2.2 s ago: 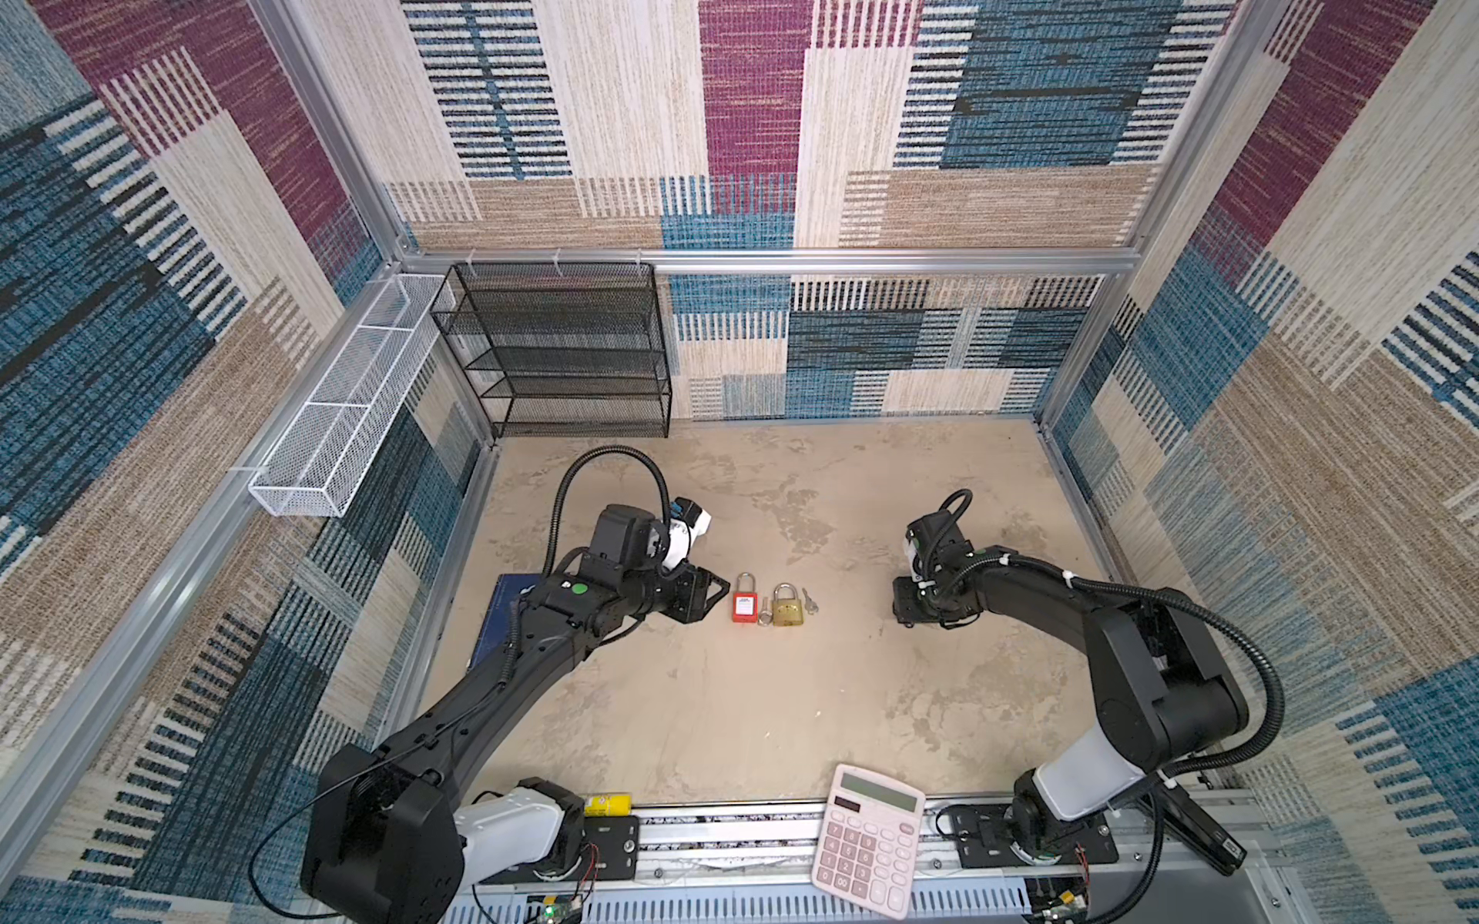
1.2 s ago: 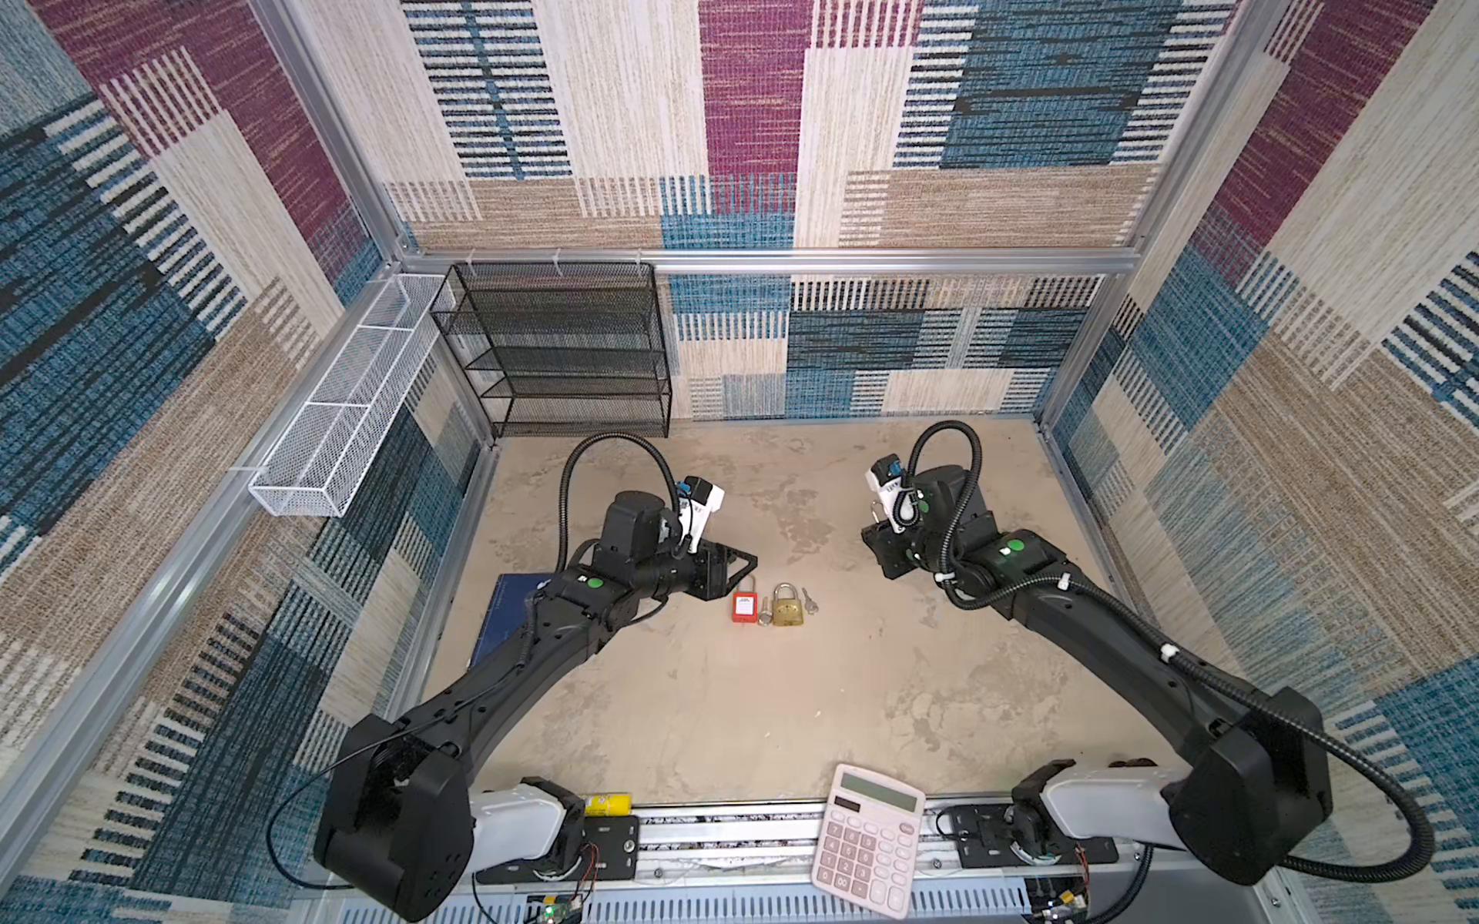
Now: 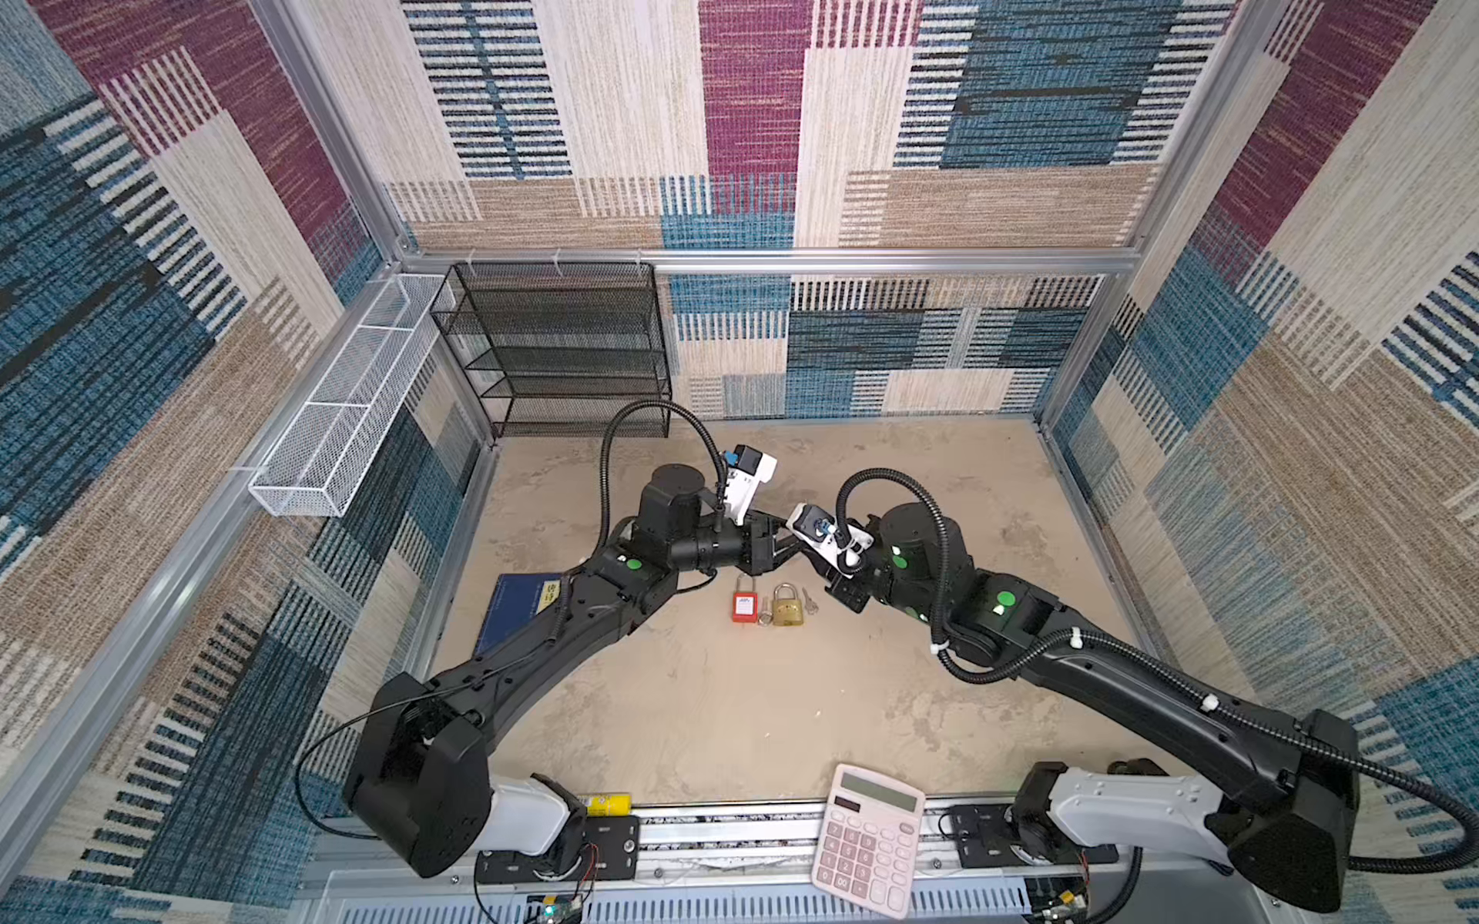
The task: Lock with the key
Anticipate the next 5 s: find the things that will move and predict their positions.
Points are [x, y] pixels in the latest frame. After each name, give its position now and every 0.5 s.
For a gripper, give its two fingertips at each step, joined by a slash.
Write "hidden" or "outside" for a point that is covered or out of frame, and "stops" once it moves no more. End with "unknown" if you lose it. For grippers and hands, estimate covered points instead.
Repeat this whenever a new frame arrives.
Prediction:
black padlock: [800, 529] [800, 525] [800, 524] [802, 513] [815, 465] [820, 439] stops
small silver key: hidden hidden hidden [824, 528] [839, 479] [846, 453] hidden hidden hidden hidden hidden
robot's left gripper: [804, 532]/[814, 535] [810, 531]/[812, 532] [805, 530]/[808, 531] [800, 513]/[803, 514] [820, 460]/[821, 462] [821, 437]/[822, 439] [827, 434]/[828, 436] [829, 432]/[829, 434] [829, 435]/[829, 437] [828, 434]/[828, 436] [808, 440]/[812, 449]
robot's right gripper: [802, 550]/[815, 529] [802, 550]/[814, 528] [799, 554]/[821, 519] [866, 512]/[907, 479] [860, 460]/[874, 440] [848, 454]/[852, 441] [845, 451]/[844, 441] [841, 446]/[840, 438] stops

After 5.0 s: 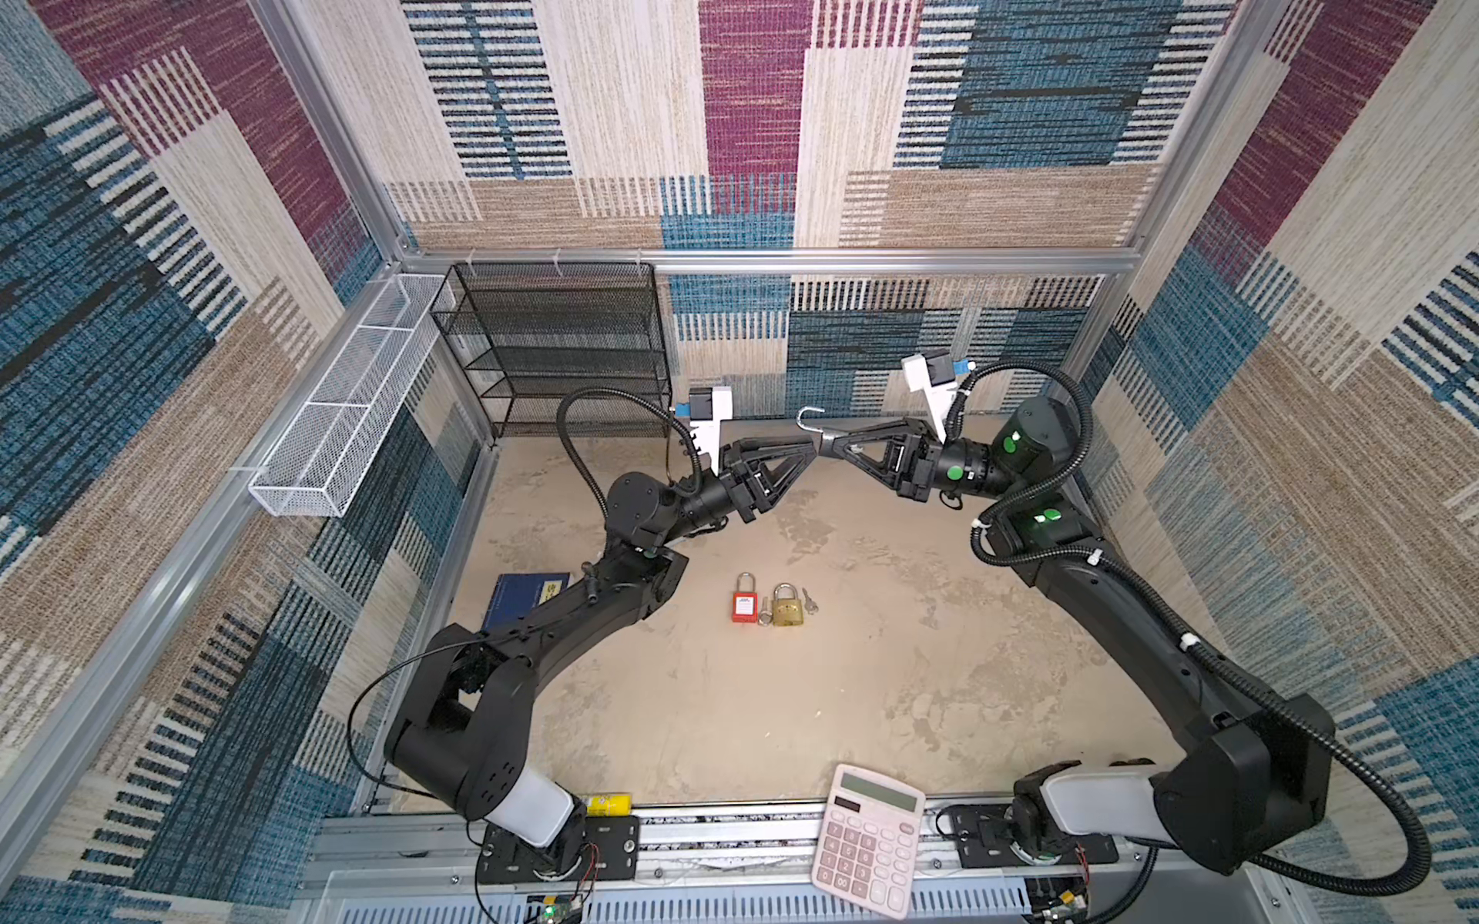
black padlock: [825, 434] [818, 451] stops
robot's left gripper: [808, 440]/[812, 449] [769, 423]/[770, 424] [785, 440]/[785, 441] [792, 453]/[792, 453] [770, 471]/[777, 482] [774, 455]/[780, 473] [782, 457]/[784, 463] [784, 463]/[784, 463] [785, 464]/[786, 466] [791, 458]/[791, 460] [802, 452]/[802, 454]
robot's right gripper: [834, 444]/[833, 441] [829, 458]/[829, 455] [813, 468]/[814, 465] [817, 463]/[817, 459] [820, 461]/[820, 457] [817, 467]/[817, 462] [816, 469]/[815, 464] [815, 467]/[814, 462] [820, 472]/[819, 466] [816, 466]/[814, 461] [823, 456]/[822, 450]

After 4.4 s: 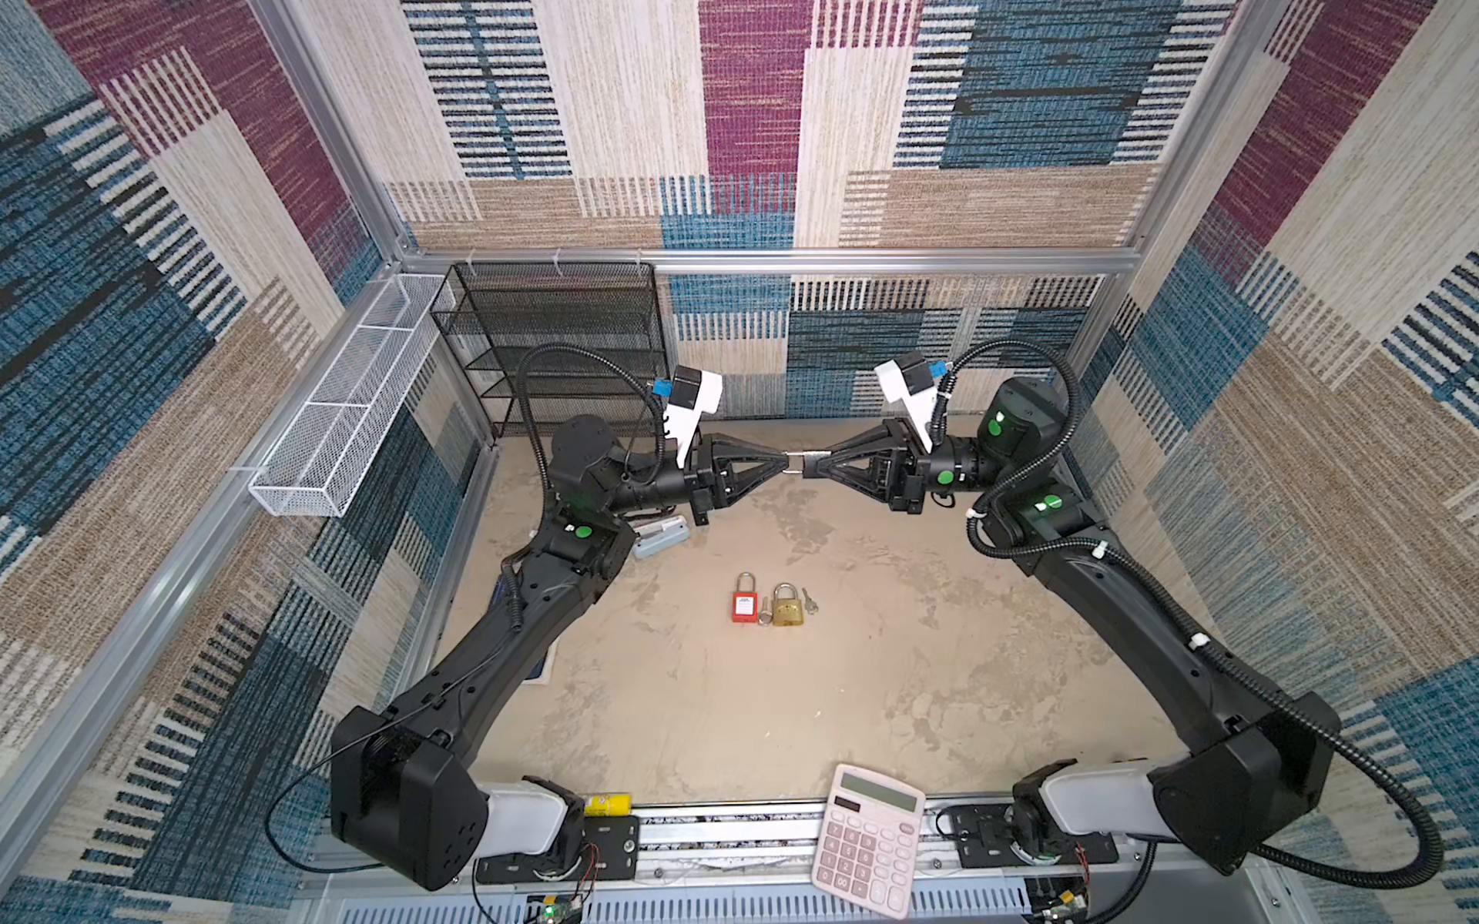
black padlock: [809, 464] [811, 460] [813, 455] [813, 448] [809, 460] [802, 467] [800, 467] [800, 467] [790, 464] [789, 473] [814, 524]
small silver key: [839, 467] [841, 461] [843, 455] [841, 450] [837, 460] [832, 464] [830, 464] [827, 464] [843, 453] [887, 434] [927, 424]
robot's left gripper: [788, 460]/[789, 462] [801, 452]/[801, 454] [801, 453]/[801, 454] [804, 444]/[805, 449] [809, 460]/[809, 461] [800, 462]/[801, 465] [798, 462]/[799, 464] [798, 462]/[798, 465] [789, 459]/[790, 462] [787, 461]/[788, 464] [816, 517]/[818, 519]
robot's right gripper: [815, 468]/[814, 462] [823, 458]/[823, 451] [816, 459]/[815, 453] [813, 452]/[813, 446] [813, 462]/[812, 456] [826, 461]/[826, 443] [830, 463]/[830, 456] [829, 464]/[829, 462] [857, 456]/[857, 455] [891, 450]/[892, 449] [939, 425]/[940, 424]

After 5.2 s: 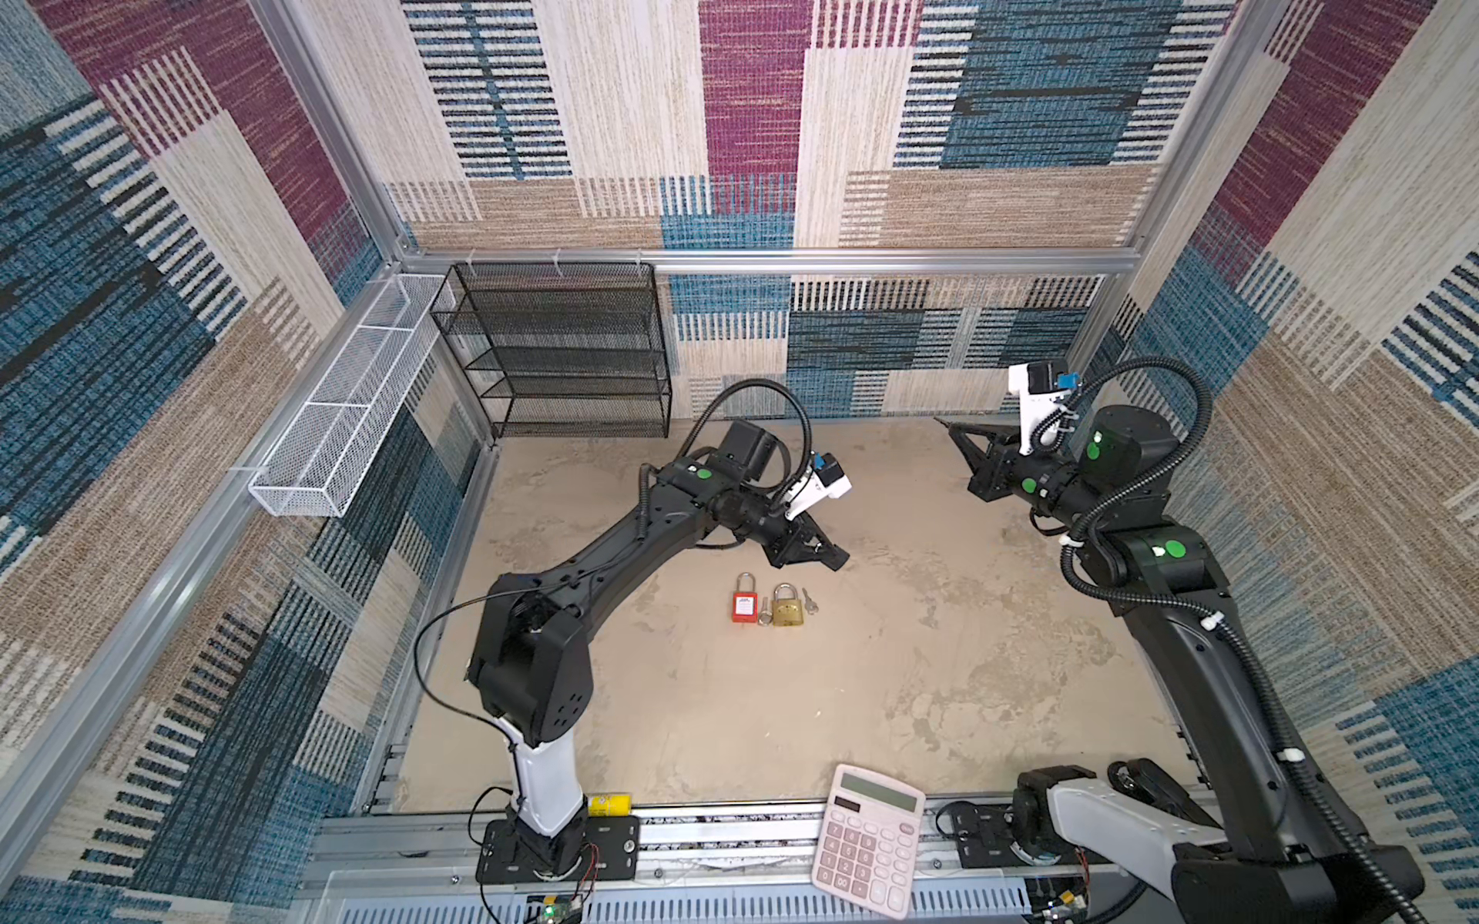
black padlock: [830, 554] [835, 584] [838, 605] stops
small silver key: [945, 423] [972, 426] [981, 430] [975, 432] [973, 434] [971, 436] [969, 438] [963, 446] [939, 522] [912, 579] [889, 596]
robot's left gripper: [833, 552]/[834, 555] [842, 596]/[844, 599] [843, 607]/[844, 610] [840, 614]/[841, 617] [837, 613]/[838, 616] [834, 603]/[837, 615] [835, 587]/[841, 612] [839, 574]/[845, 603] [810, 509]/[829, 543] [766, 518]/[792, 546] [754, 533]/[781, 561]
robot's right gripper: [952, 429]/[954, 428] [986, 432]/[987, 432] [986, 436]/[988, 435] [979, 440]/[981, 440] [979, 441]/[981, 441] [975, 444]/[977, 443] [974, 444]/[975, 444] [972, 445]/[974, 445] [949, 515]/[950, 516] [913, 596]/[914, 597] [887, 603]/[887, 605]

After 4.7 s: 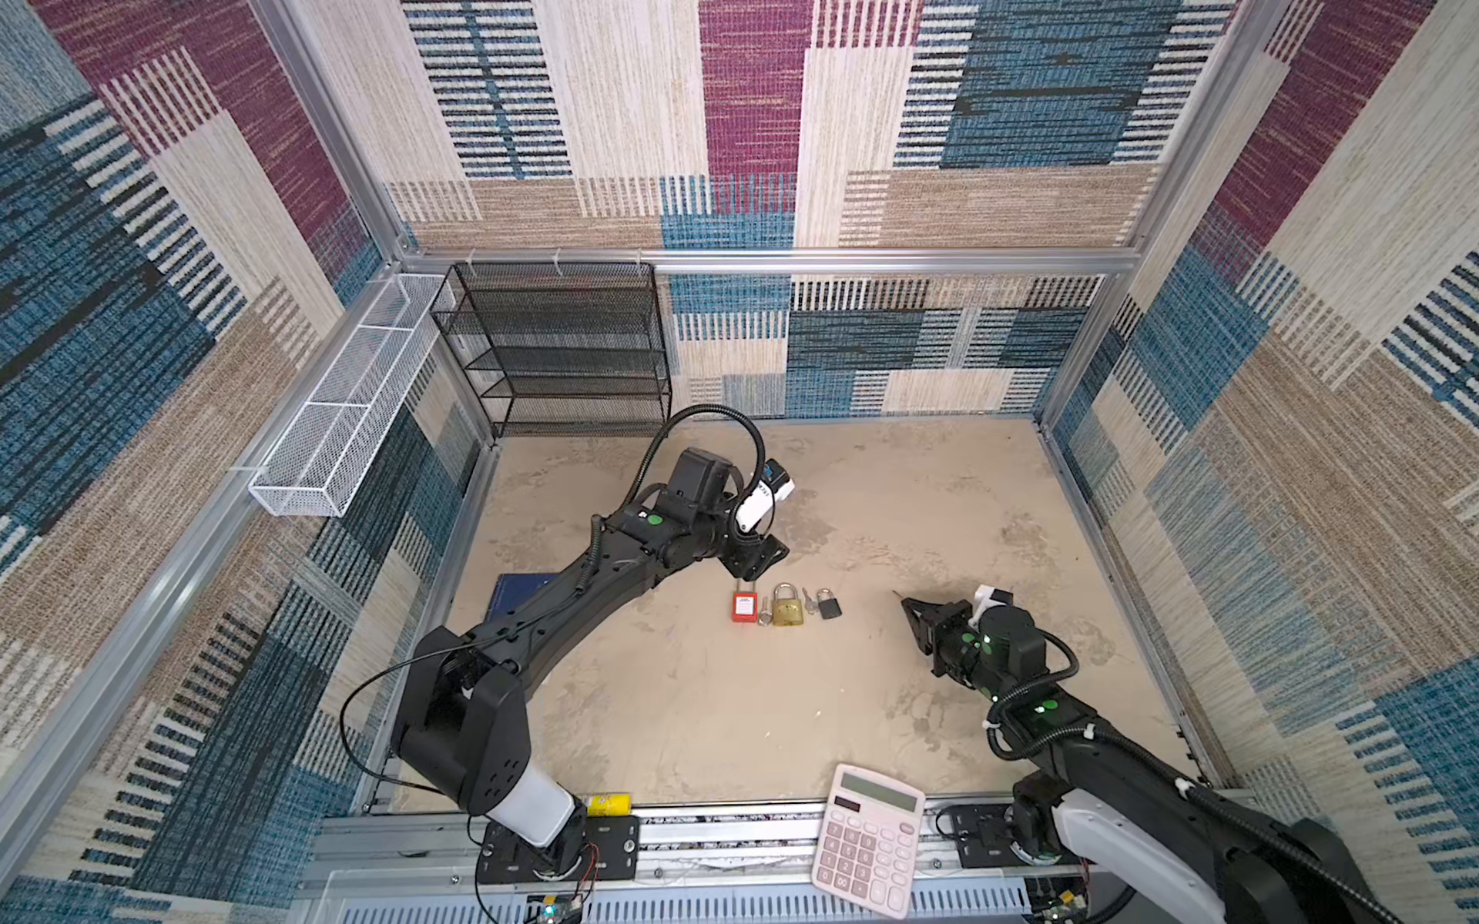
small silver key: [901, 598] [880, 595] [859, 592] [846, 601] stops
robot's left gripper: [760, 525]/[786, 553] [751, 534]/[779, 562] [740, 537]/[769, 565] [739, 538]/[767, 566] [740, 537]/[768, 565] [728, 524]/[771, 561] [663, 504]/[721, 528] [570, 548]/[634, 558] [551, 578]/[611, 574] [560, 560]/[619, 558] [549, 556]/[607, 550]
robot's right gripper: [904, 602]/[904, 604] [877, 601]/[878, 602] [859, 594]/[859, 595] [851, 603]/[852, 605] [851, 586]/[853, 607] [872, 538]/[884, 585] [969, 515]/[1017, 549] [982, 545]/[1045, 565] [989, 544]/[1053, 561] [963, 540]/[1025, 547] [962, 535]/[1024, 541]

